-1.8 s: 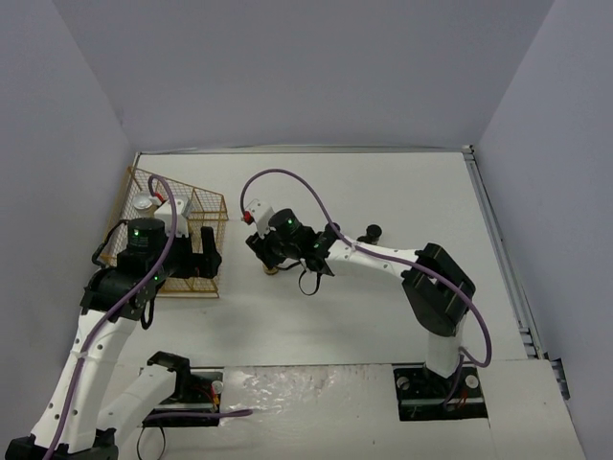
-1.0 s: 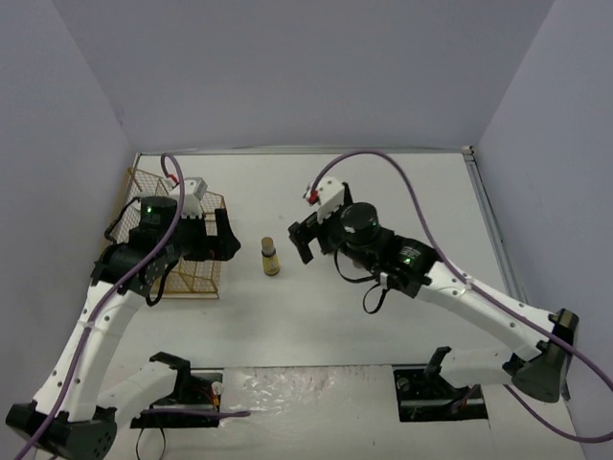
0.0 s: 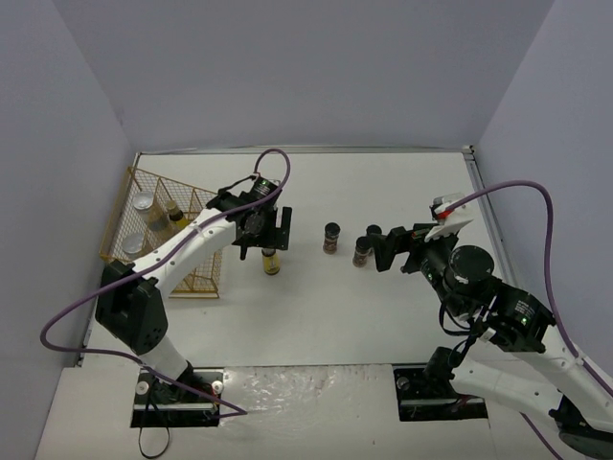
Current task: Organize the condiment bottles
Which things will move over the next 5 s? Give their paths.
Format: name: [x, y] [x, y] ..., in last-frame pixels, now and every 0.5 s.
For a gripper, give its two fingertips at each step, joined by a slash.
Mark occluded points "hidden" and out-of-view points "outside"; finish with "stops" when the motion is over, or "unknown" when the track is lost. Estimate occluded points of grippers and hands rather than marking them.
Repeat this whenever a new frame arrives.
yellow bottle with tan cap: [270, 257] [270, 257] [270, 257] [270, 257] [261, 236] [184, 221] [163, 222] [174, 238] [174, 244] stops
left gripper: [249, 206]/[287, 208] [259, 207]/[285, 209] [264, 208]/[284, 209] [264, 208]/[284, 210] [252, 185]/[271, 186] [165, 179]/[184, 175] [142, 184]/[160, 177] [157, 202]/[174, 197] [159, 209]/[177, 204] [152, 215]/[177, 204] [141, 221]/[174, 199]
right gripper: [382, 270]/[436, 261] [383, 273]/[437, 262] [384, 274]/[438, 263] [383, 275]/[437, 263] [383, 275]/[437, 264] [378, 275]/[431, 261] [374, 284]/[423, 263] [379, 293]/[425, 267] [377, 296]/[424, 271] stops

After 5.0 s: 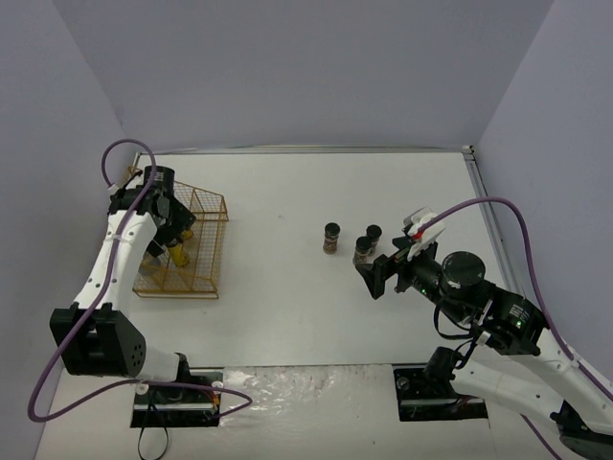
spice jar with black lid: [330, 238] [330, 238] [330, 238] [330, 238] [329, 235] [287, 217] [210, 195] [205, 207] [206, 217] [206, 222] [206, 222]
left gripper: [140, 221]/[173, 198] [191, 176]/[238, 163] [312, 179]/[351, 189] [330, 186]/[365, 199] [335, 192]/[355, 201] [287, 174]/[308, 179] [198, 152]/[220, 149] [193, 164]/[214, 160] [197, 172]/[218, 169] [190, 174]/[224, 169] [193, 162]/[238, 157]
right gripper: [376, 297]/[423, 272] [377, 293]/[426, 270] [383, 285]/[434, 268] [386, 280]/[440, 267] [389, 279]/[443, 268] [391, 280]/[446, 268] [389, 280]/[443, 267] [385, 282]/[439, 268] [383, 283]/[436, 268] stops

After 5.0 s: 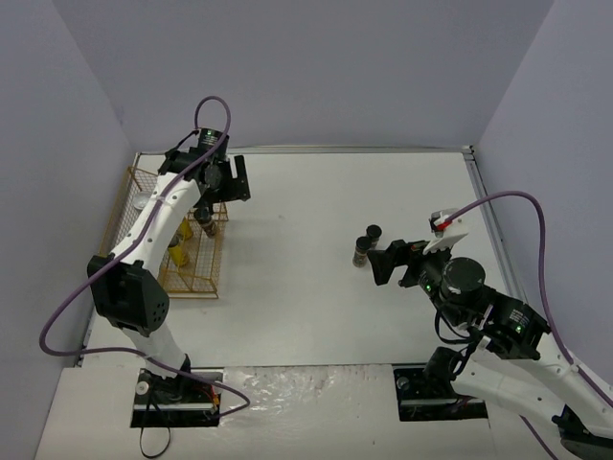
spice jar with black lid: [362, 251] [362, 251] [362, 251] [362, 251] [352, 252] [290, 227] [200, 228] [200, 233] [202, 237] [200, 242] [200, 242]
left gripper: [193, 161]/[239, 156] [271, 169]/[317, 180] [346, 196]/[383, 215] [365, 208]/[389, 221] [358, 211]/[379, 221] [285, 182]/[308, 187] [189, 196]/[212, 191] [188, 198]/[210, 193] [189, 198]/[213, 192] [184, 199]/[216, 189] [174, 201]/[213, 188]
right gripper: [380, 284]/[433, 268] [383, 283]/[436, 267] [394, 286]/[448, 271] [399, 287]/[455, 271] [403, 289]/[458, 273] [401, 289]/[456, 272] [396, 292]/[449, 272] [398, 295]/[452, 275] [398, 295]/[452, 275] [397, 294]/[449, 275] [381, 288]/[432, 271]

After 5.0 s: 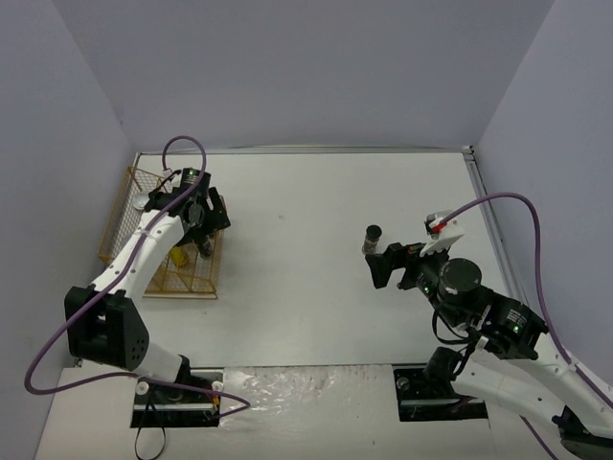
spice jar with black lid: [372, 240] [372, 240] [372, 240] hidden hidden hidden [262, 267] [262, 267] [262, 267] [262, 267] [258, 264]
left gripper: [173, 201]/[213, 188] [172, 205]/[214, 190] [186, 189]/[233, 185] [169, 206]/[220, 204] [152, 224]/[205, 220] [143, 232]/[197, 228] [146, 233]/[200, 229] [174, 213]/[226, 212] [237, 210]/[281, 219] [257, 220]/[285, 226] [254, 219]/[276, 223]
right gripper: [379, 287]/[431, 271] [367, 261]/[419, 262] [359, 241]/[403, 243] [339, 247]/[373, 245] [316, 255]/[340, 248] [283, 266]/[302, 255] [269, 280]/[289, 267] [300, 275]/[341, 254] [373, 279]/[425, 266] [388, 284]/[443, 275] [391, 286]/[446, 276]

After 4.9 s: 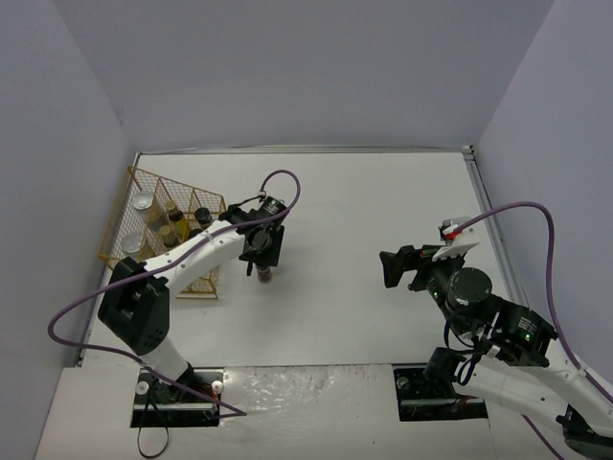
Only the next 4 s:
spice jar with black lid: [262, 267] [226, 243] [200, 246] [199, 257] stops
left gripper: [261, 221]/[282, 226] [214, 205]/[235, 203] [187, 216]/[209, 209] [189, 227]/[210, 219] [183, 236]/[212, 224] [173, 231]/[211, 208] [153, 215]/[197, 192] [103, 287]/[150, 265] [85, 319]/[134, 298]
right gripper: [391, 287]/[445, 276] [393, 284]/[448, 273] [392, 287]/[446, 273] [393, 292]/[445, 272] [394, 296]/[444, 273] [392, 295]/[443, 272] [394, 285]/[447, 268] [423, 286]/[481, 272] [435, 292]/[494, 279]

